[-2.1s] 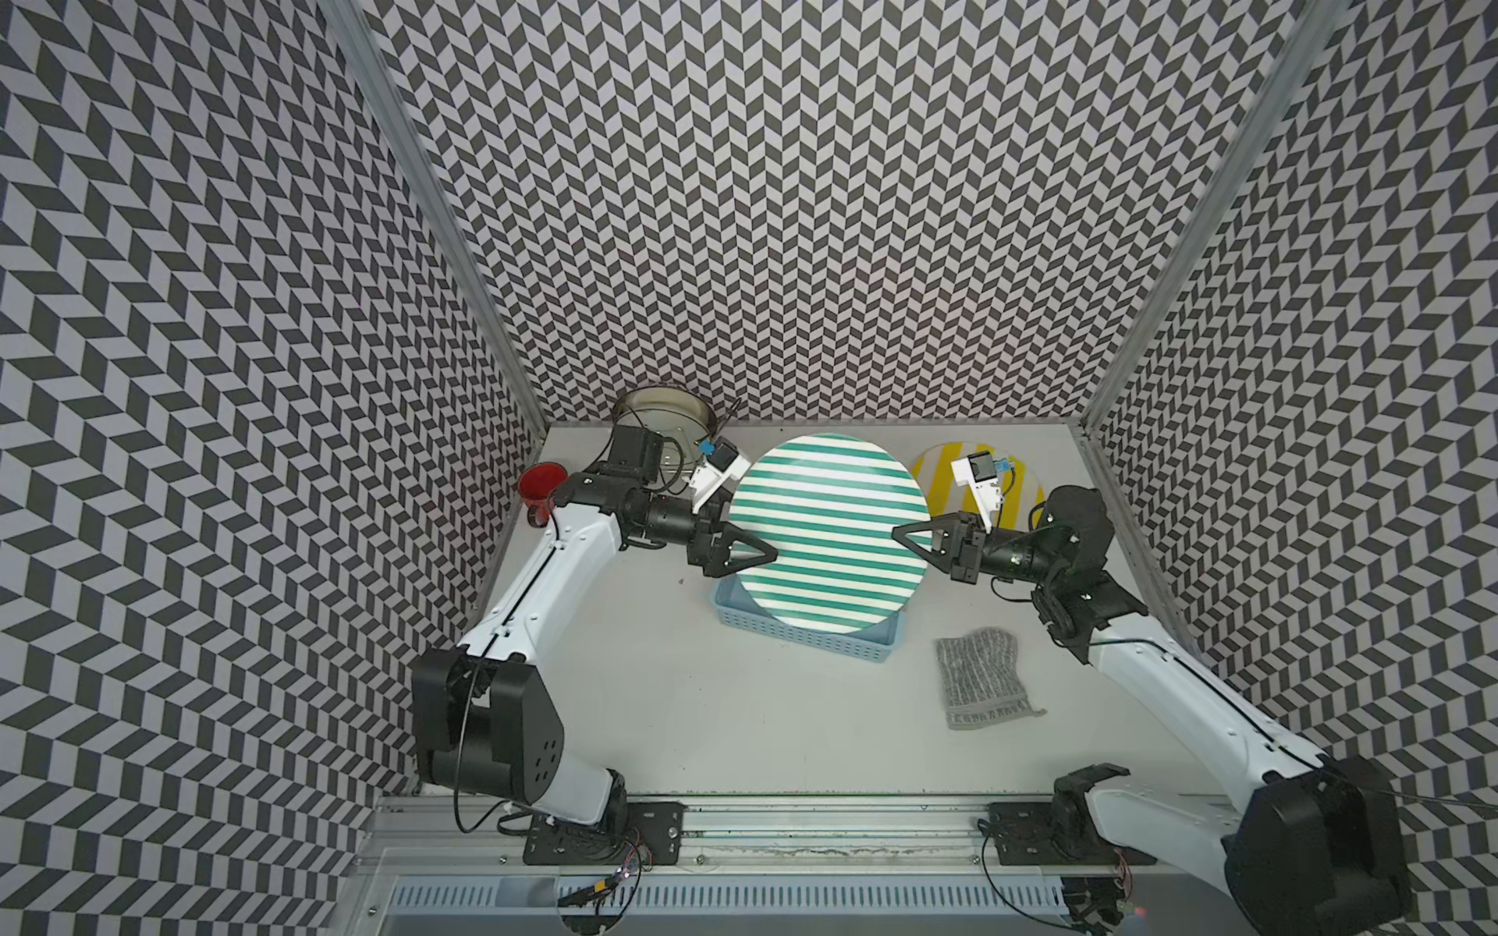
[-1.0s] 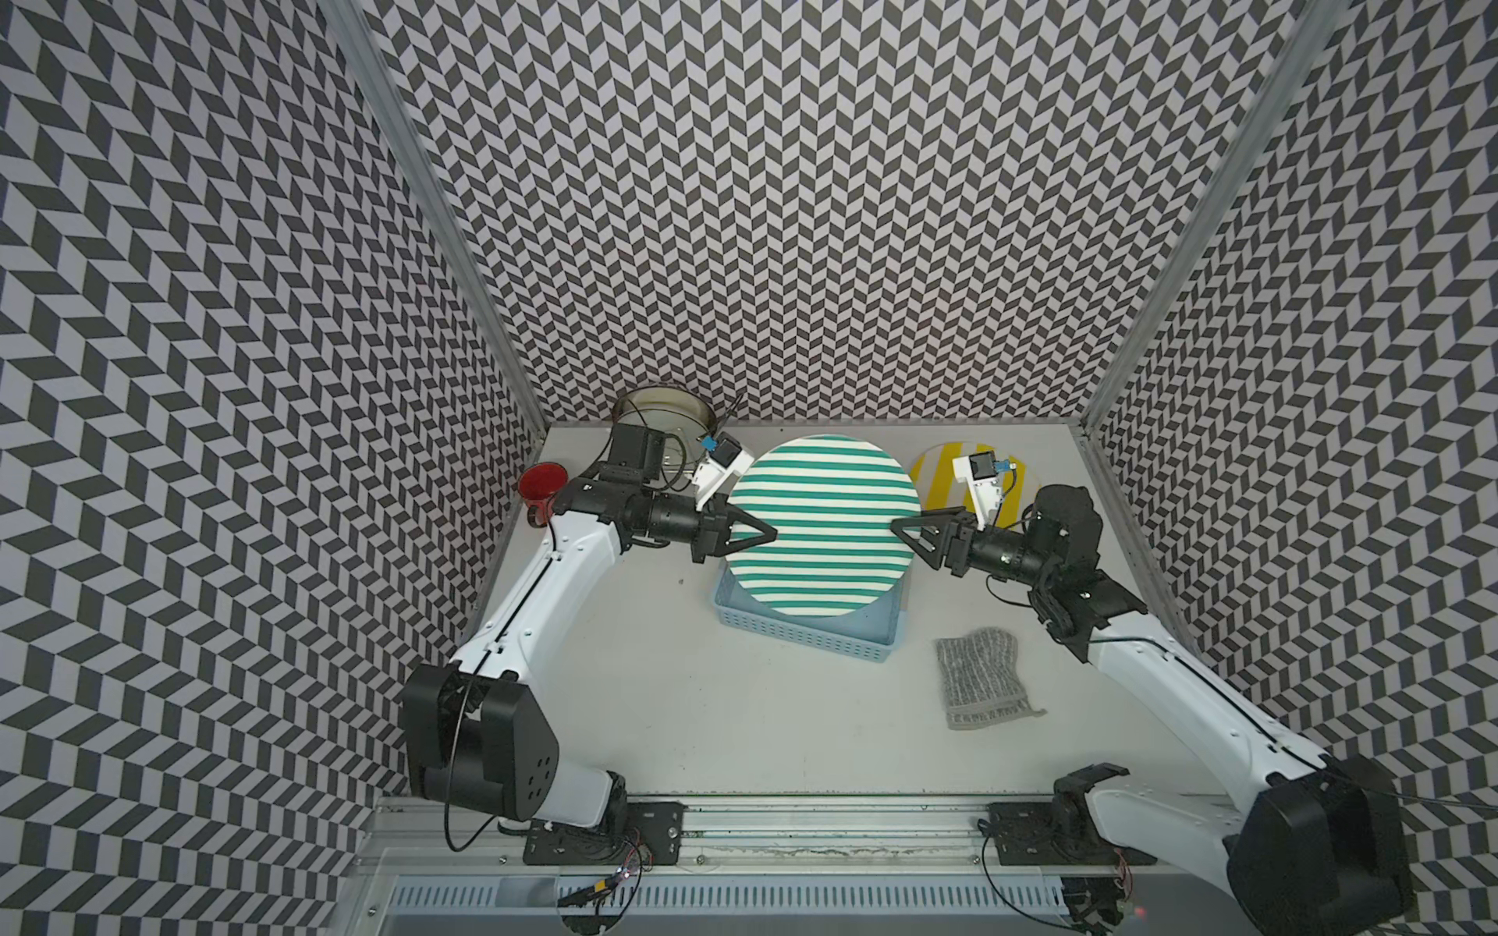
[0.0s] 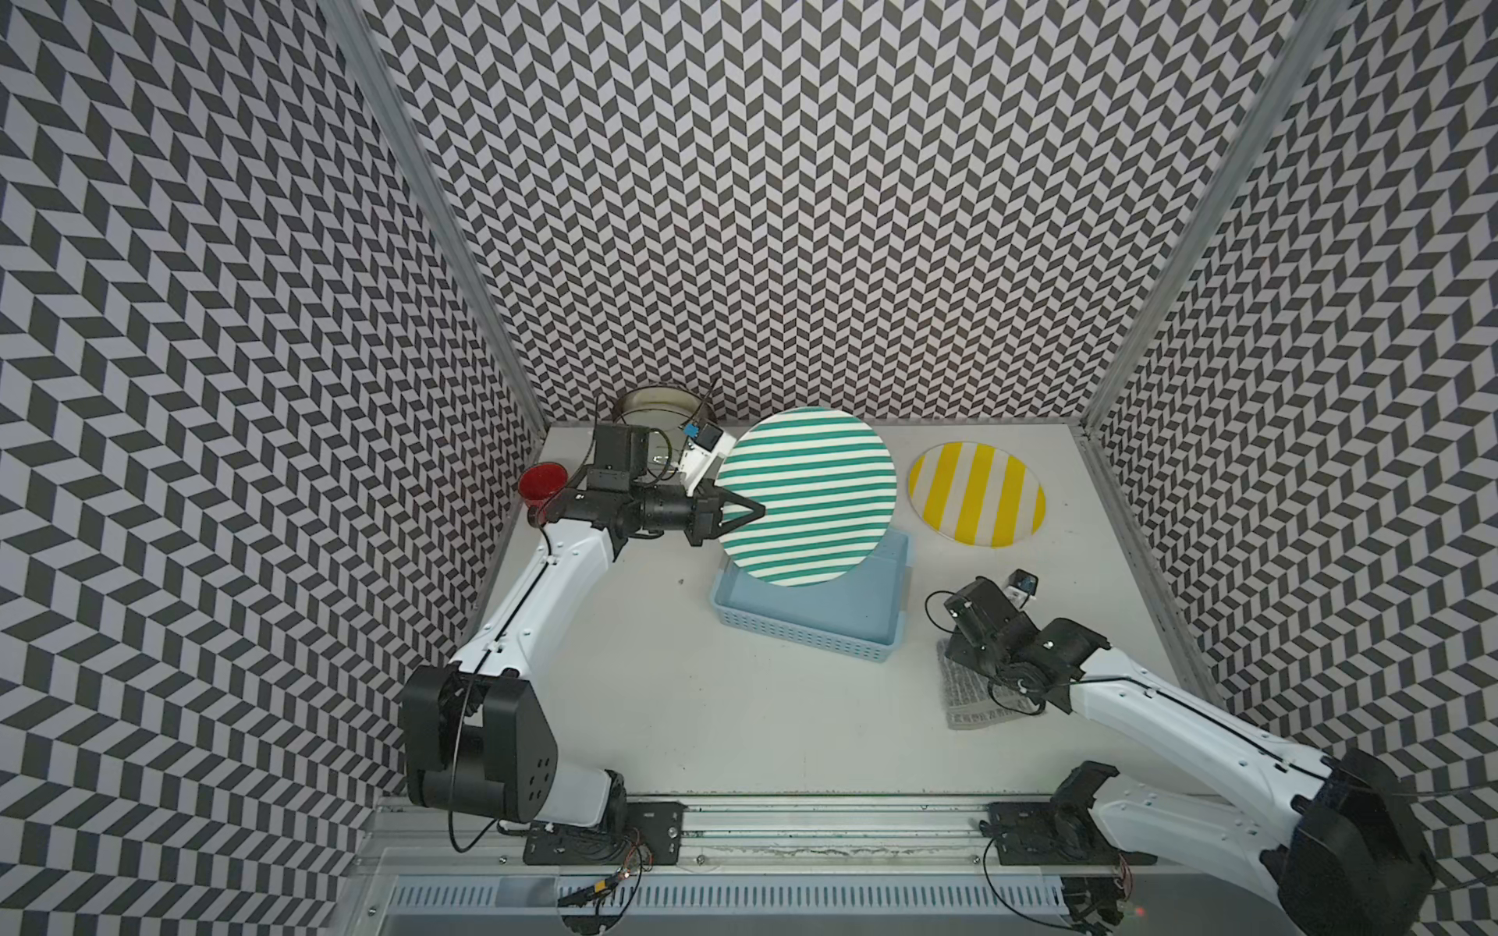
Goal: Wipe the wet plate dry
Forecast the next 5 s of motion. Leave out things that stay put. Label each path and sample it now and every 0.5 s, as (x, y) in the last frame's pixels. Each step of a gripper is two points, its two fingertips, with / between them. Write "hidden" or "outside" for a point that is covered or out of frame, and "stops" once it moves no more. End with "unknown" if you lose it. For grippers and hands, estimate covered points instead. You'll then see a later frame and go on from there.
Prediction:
grey cloth: (985, 679) (982, 681) (971, 587) (944, 487) (853, 455) (837, 442) (798, 474) (811, 487) (836, 503) (800, 526) (836, 532)
robot's right gripper: (960, 635)/(1001, 654) (967, 668)/(1000, 689) (982, 606)/(985, 608) (923, 455)/(926, 455) (764, 439)/(768, 438) (869, 445)/(873, 445) (776, 473)/(779, 473) (781, 485)/(784, 484) (873, 483)/(876, 484) (771, 532)/(774, 531) (873, 523)/(876, 523)

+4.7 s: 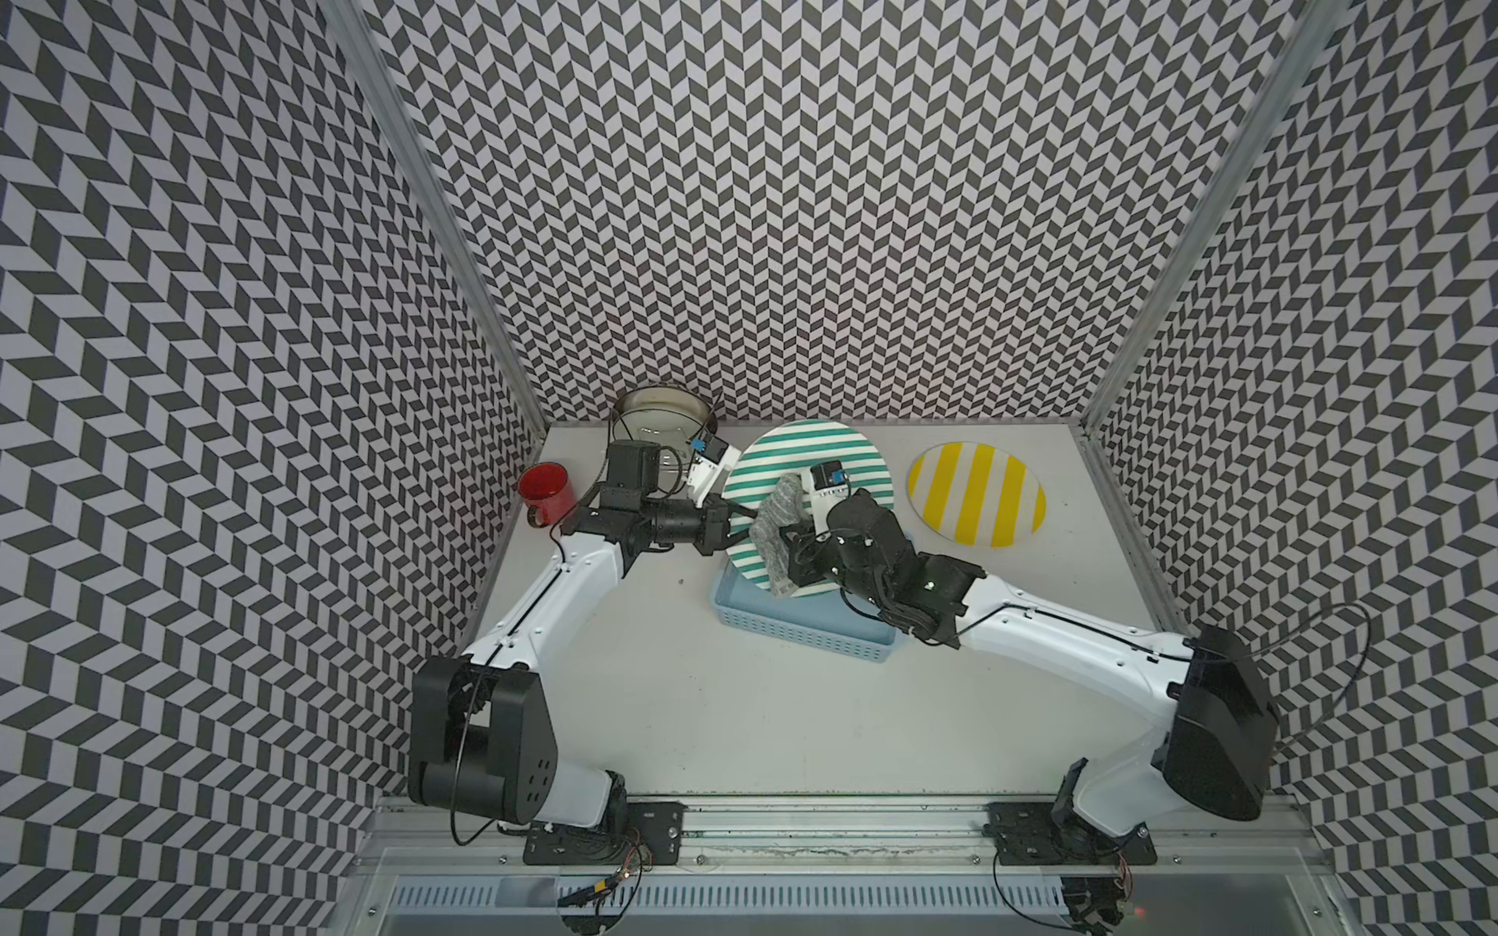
green and white striped plate: (810, 508) (810, 508) (810, 504) (815, 506) (822, 510) (841, 568) (861, 625) (871, 649) (875, 651) (864, 627) (840, 615)
grey cloth: (784, 534) (871, 531) (750, 578) (830, 560) (960, 526) (913, 532) (866, 538) (839, 544) (824, 550) (854, 555) (852, 536)
robot's left gripper: (766, 520)/(768, 522) (767, 521)/(769, 523) (768, 518)/(769, 520) (770, 516)/(772, 518) (774, 519)/(775, 522) (795, 576)/(795, 581) (817, 619)/(817, 624) (823, 634)/(822, 638) (826, 625)/(825, 630) (815, 604)/(815, 609) (791, 595)/(791, 599)
robot's right gripper: (787, 526)/(790, 525) (865, 531)/(868, 531) (736, 564)/(739, 563) (789, 591)/(792, 590) (961, 526)/(964, 527) (932, 492)/(933, 493) (844, 545)/(844, 544) (826, 567)/(826, 566) (821, 578)/(820, 577) (830, 573)/(829, 572) (851, 555)/(850, 554)

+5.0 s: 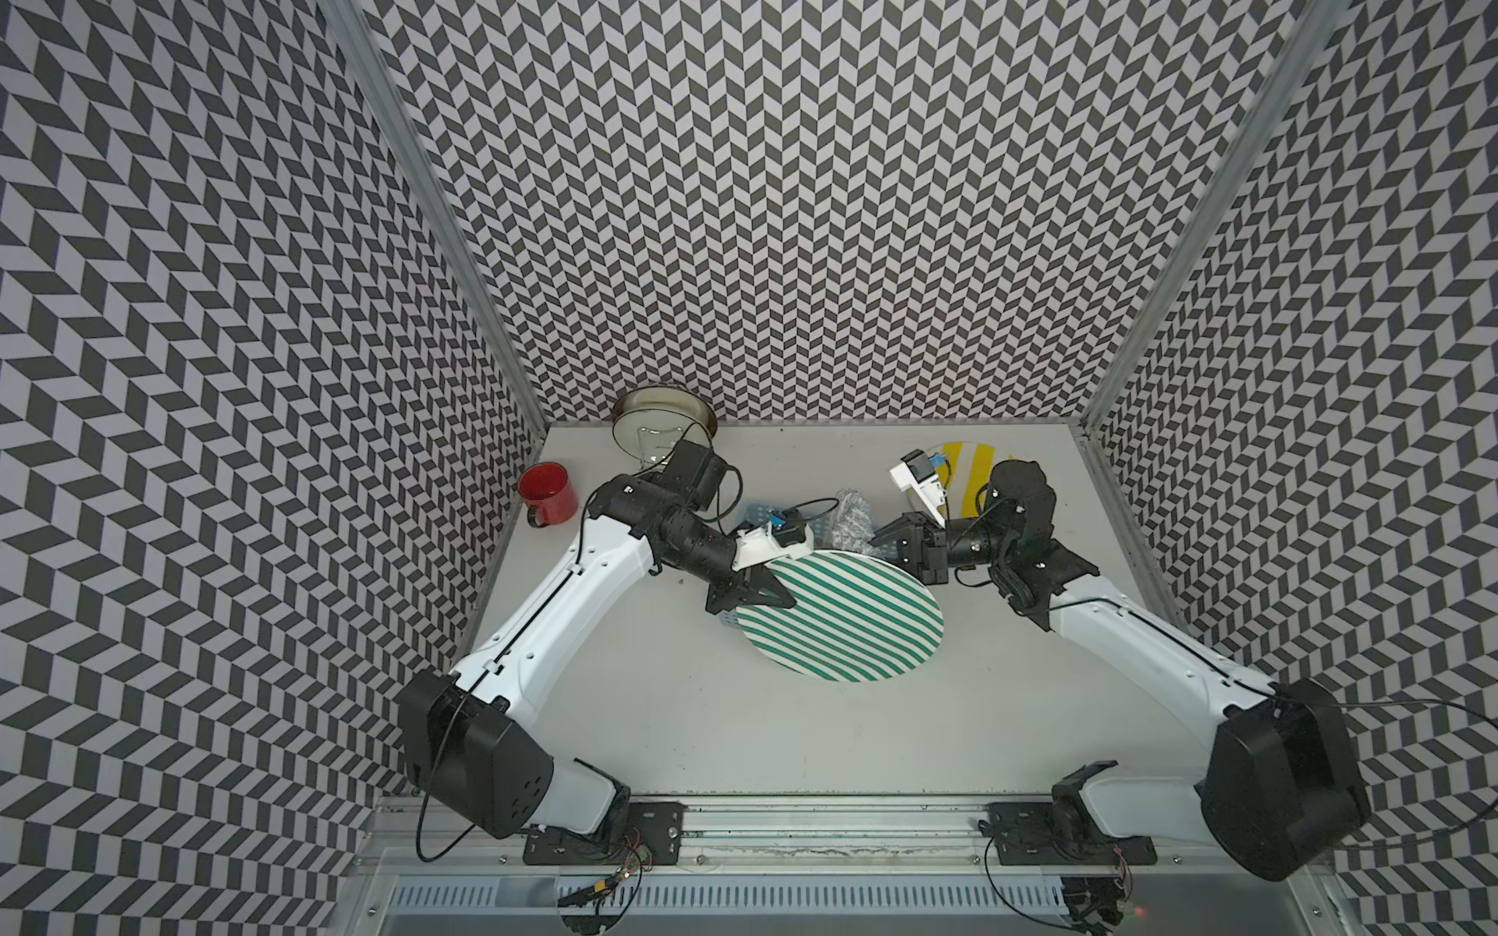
green and white striped plate: (840, 615) (817, 590) (801, 566) (803, 524) (806, 508) (809, 491) (812, 475) (823, 482) (833, 489) (833, 489) (812, 475)
grey cloth: (852, 536) (866, 529) (868, 529) hidden hidden hidden (845, 587) (804, 580) (763, 573) (747, 573) (891, 485)
robot's left gripper: (791, 595)/(791, 599) (768, 572)/(769, 577) (748, 553)/(749, 557) (747, 523)/(747, 526) (755, 508)/(756, 510) (756, 493)/(757, 493) (767, 490)/(768, 489) (777, 497)/(779, 496) (788, 504)/(790, 502) (788, 505)/(789, 503) (775, 488)/(777, 487)
robot's right gripper: (851, 555)/(850, 554) (860, 551)/(860, 550) (862, 545)/(862, 544) (864, 544)/(864, 543) (869, 541)/(869, 541) (862, 546)/(863, 545) (840, 566)/(842, 564) (816, 573)/(819, 571) (762, 562)/(765, 560) (748, 550)/(751, 548) (895, 482)/(898, 481)

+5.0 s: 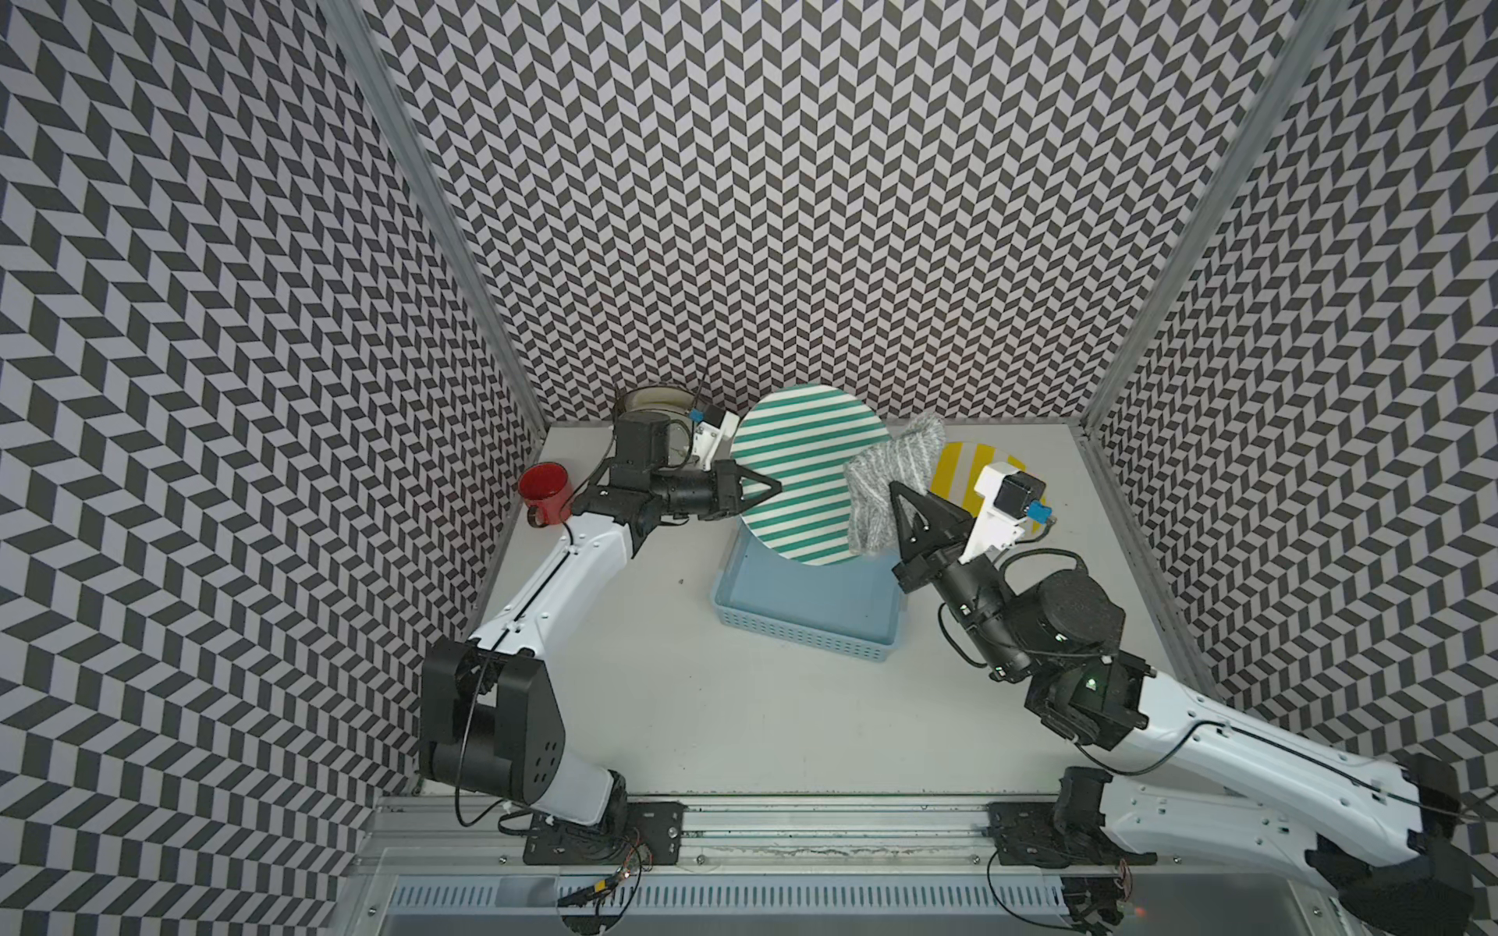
green and white striped plate: (812, 475) (800, 459) (810, 477) (825, 503) (840, 528) (846, 542) (871, 523) (963, 466) (992, 481) stops
grey cloth: (892, 484) (972, 603) (992, 636) (998, 647) (1003, 658) stops
robot's left gripper: (775, 488)/(777, 487) (759, 474)/(761, 474) (758, 473)/(760, 474) (768, 491)/(770, 492) (788, 534)/(788, 536) (792, 547)/(792, 550) (782, 506)/(797, 539) (690, 451)/(737, 475) (663, 502)/(713, 521) stops
robot's right gripper: (895, 482)/(898, 481) (980, 610)/(984, 612) (965, 600)/(1018, 628) (942, 524)/(984, 534) (911, 536)/(936, 530) (919, 536)/(924, 532) (937, 522)/(938, 521) (1035, 476)/(1036, 478) (1043, 499)/(1043, 501) (1028, 507)/(1028, 510) (1028, 499)/(1032, 515)

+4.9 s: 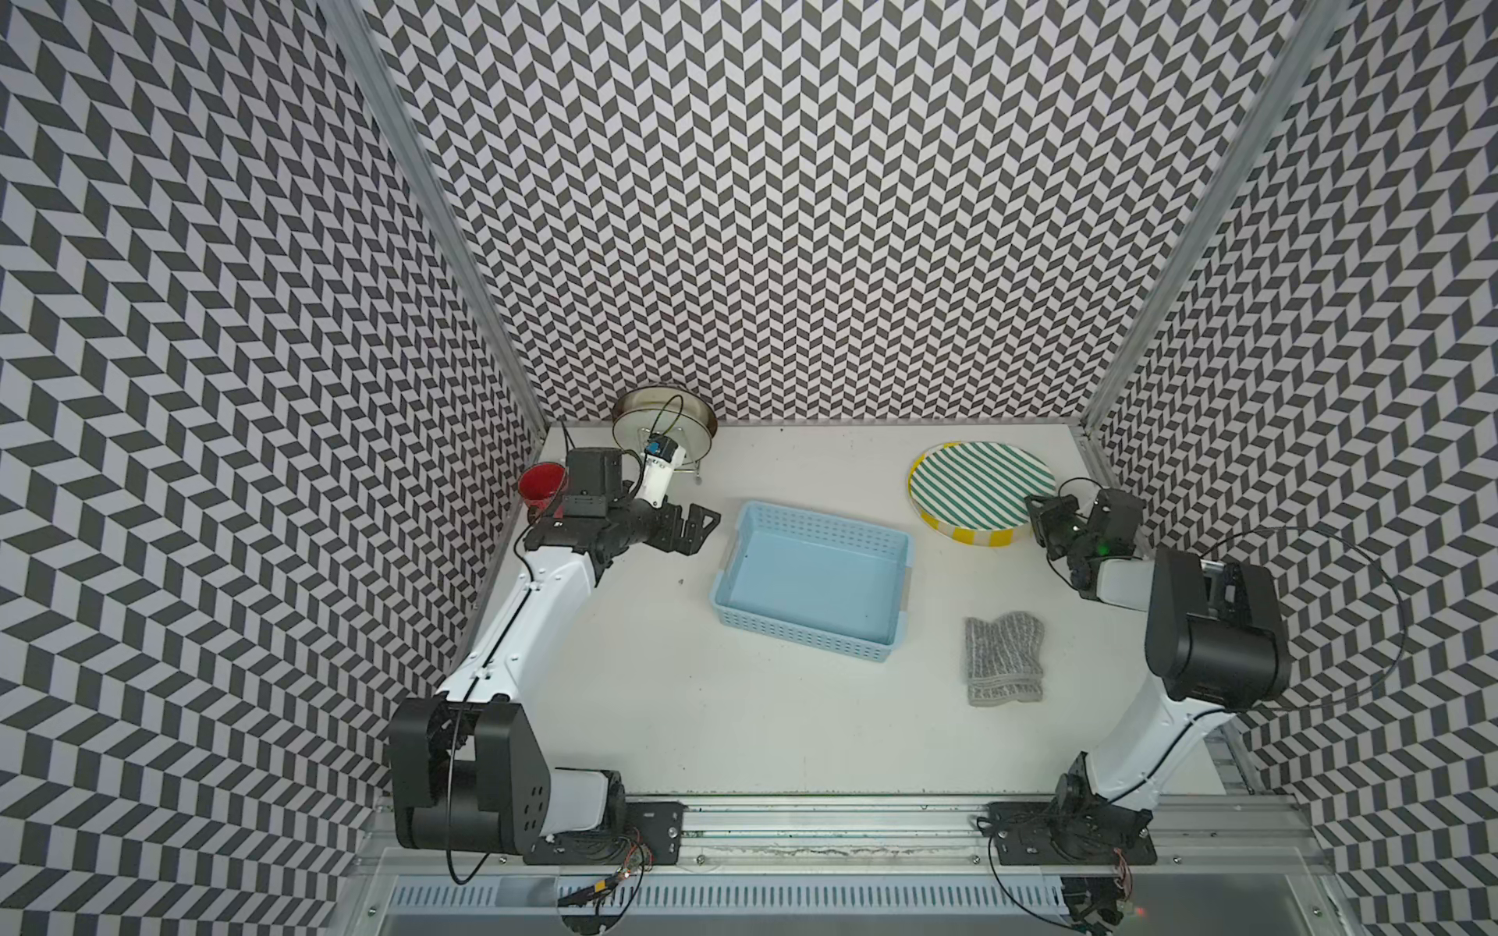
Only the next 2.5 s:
robot's left gripper: (665, 500)/(715, 518) (666, 500)/(716, 518) (646, 498)/(701, 512) (620, 542)/(678, 550) (601, 539)/(661, 538) (599, 539)/(659, 537)
robot's right gripper: (1029, 497)/(1032, 506) (1027, 508)/(1039, 542) (1046, 496)/(1068, 531) (1040, 504)/(1085, 528) (1021, 539)/(1082, 557) (993, 536)/(1053, 544)

